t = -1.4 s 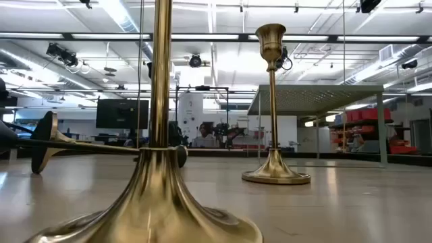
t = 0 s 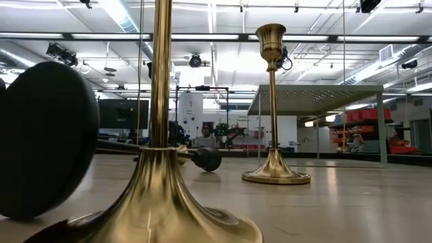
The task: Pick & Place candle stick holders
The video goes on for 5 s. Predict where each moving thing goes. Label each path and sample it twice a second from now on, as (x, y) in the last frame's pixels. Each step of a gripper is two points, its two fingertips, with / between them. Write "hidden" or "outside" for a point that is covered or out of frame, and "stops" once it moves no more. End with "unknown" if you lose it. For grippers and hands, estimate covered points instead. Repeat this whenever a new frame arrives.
black candlestick holder: (153, 154) (153, 154) (153, 154) (153, 154) (153, 154) (153, 154) (153, 154) (153, 154) (153, 150) (159, 116) (196, 52)
tall black candlestick holder: (101, 144) (97, 144) (93, 143) (87, 143) (76, 144) (76, 144) (84, 143) (96, 143) (103, 144) (97, 143) (87, 143)
robot's left gripper: outside outside outside (144, 36)/(144, 35) (134, 59)/(134, 58) (138, 87)/(141, 86) (152, 97)/(158, 99) (160, 99)/(165, 99) (162, 99)/(164, 99) (171, 90)/(171, 90) (203, 20)/(203, 20)
robot's right gripper: outside outside outside outside outside outside outside outside outside outside (327, 2)/(325, 9)

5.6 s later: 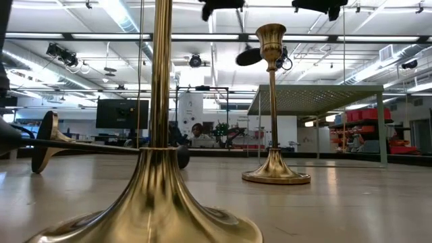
black candlestick holder: (248, 32) (259, 34) (266, 35) (266, 35) (266, 35) (276, 33) (296, 31) (312, 31) (313, 42) (309, 63) (306, 73)
tall black candlestick holder: (76, 144) (80, 144) (86, 143) (97, 143) (100, 143) (93, 143) (84, 144) (77, 144) (78, 144) (86, 143) (95, 143)
robot's left gripper: (247, 4)/(247, 4) (269, 7)/(269, 7) (268, 7)/(269, 6) (268, 7)/(269, 6) (268, 7)/(269, 5) (265, 13)/(268, 8) (264, 16)/(268, 6) stops
robot's right gripper: outside/(293, 4) (271, 19)/(273, 23) (261, 17)/(263, 22) (259, 16)/(260, 17) (259, 17)/(259, 17) (265, 16)/(265, 16) (290, 12)/(290, 12) (309, 22)/(309, 22) (309, 39)/(309, 39) (306, 58)/(306, 58) (303, 72)/(303, 72)

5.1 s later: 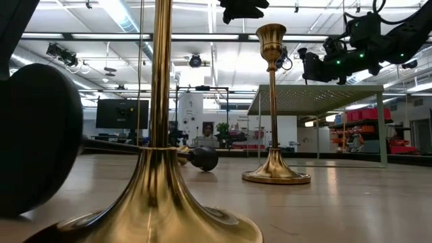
tall black candlestick holder: (97, 143) (95, 143) (86, 143) (78, 144) (78, 144) (84, 144) (93, 143) (95, 143) (87, 143) (80, 144) (77, 144)
robot's left gripper: (264, 17)/(268, 8) (264, 17)/(268, 7) (264, 17)/(268, 7) (264, 17)/(268, 7) (264, 17)/(268, 8) (263, 18)/(267, 9) (250, 30)/(252, 21) (233, 35)/(233, 24) (203, 49)/(202, 42) (145, 88)/(146, 81) (118, 121)/(123, 116)
robot's right gripper: (302, 74)/(302, 74) (301, 75)/(301, 75) (301, 76)/(301, 76) (303, 78)/(305, 79) (303, 74)/(311, 77) (309, 61)/(315, 66) (312, 37)/(312, 46) (318, 10)/(310, 25) outside/(305, 11) outside/(297, 13) outside/(296, 15)

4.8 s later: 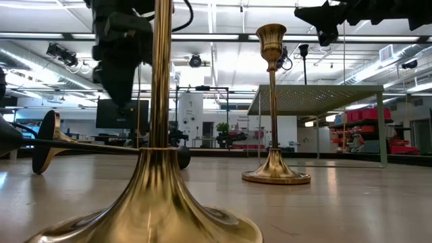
tall black candlestick holder: (76, 144) (79, 144) (88, 143) (97, 143) (121, 144) (153, 144) (153, 144) (151, 144) (150, 144) stops
gold candlestick holder: (106, 144) (106, 144) (113, 144) (130, 144) (155, 144) (172, 145) (172, 145) (172, 145) (173, 146) (171, 146) (175, 142)
robot's left gripper: (120, 110)/(124, 105) (106, 141)/(112, 138) (106, 149)/(113, 146) (135, 149)/(146, 142) (149, 161)/(162, 152) (159, 164)/(173, 154) (180, 150)/(195, 135) (178, 159)/(193, 145) (179, 169)/(194, 154) (179, 179)/(181, 177) (184, 173)/(185, 173)
robot's right gripper: outside/(297, 14) outside/(296, 14) outside/(296, 15) outside/(296, 15) outside/(296, 15) (306, 3)/(296, 21) stops

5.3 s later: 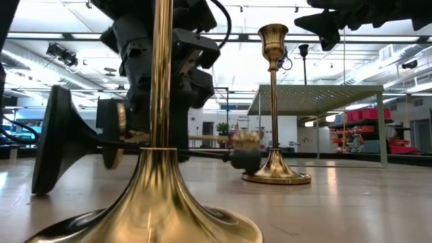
gold candlestick holder: (181, 137) (185, 85) (204, 65) (217, 49) (224, 47) (236, 52) (249, 56) (254, 60) (258, 63) (261, 67) (264, 70)
robot's left gripper: (181, 160)/(182, 160) (192, 99)/(192, 98) (212, 77)/(212, 77) (228, 59)/(228, 59) (236, 56)/(236, 56) (242, 57)/(242, 56) (261, 63)/(261, 63) (267, 65)/(267, 65) (269, 72)/(269, 72) (270, 73)/(270, 73) (275, 77)/(275, 77)
robot's right gripper: (306, 7)/(296, 24) (304, 10)/(296, 27) (303, 14)/(295, 31) (300, 28)/(295, 42) (301, 41)/(299, 55) (300, 45)/(299, 56) (304, 51)/(302, 61) stops

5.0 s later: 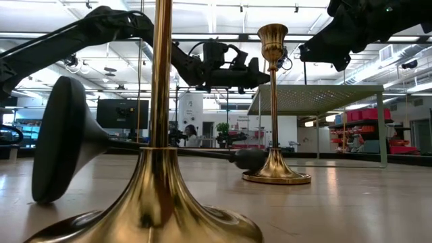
tall black candlestick holder: (150, 144) (151, 144) (144, 144) (143, 144) (141, 144) (140, 144) (147, 144) (150, 144) (145, 144) (142, 144) (141, 144)
robot's left gripper: (275, 77)/(275, 77) (277, 77)/(277, 77) (277, 83)/(277, 83) (277, 87)/(278, 86) (276, 89)/(277, 88) (276, 91)/(279, 89) (269, 92)/(273, 89) (254, 93)/(258, 89) (245, 81)/(246, 74) (209, 81)/(210, 71) (165, 91)/(175, 77)

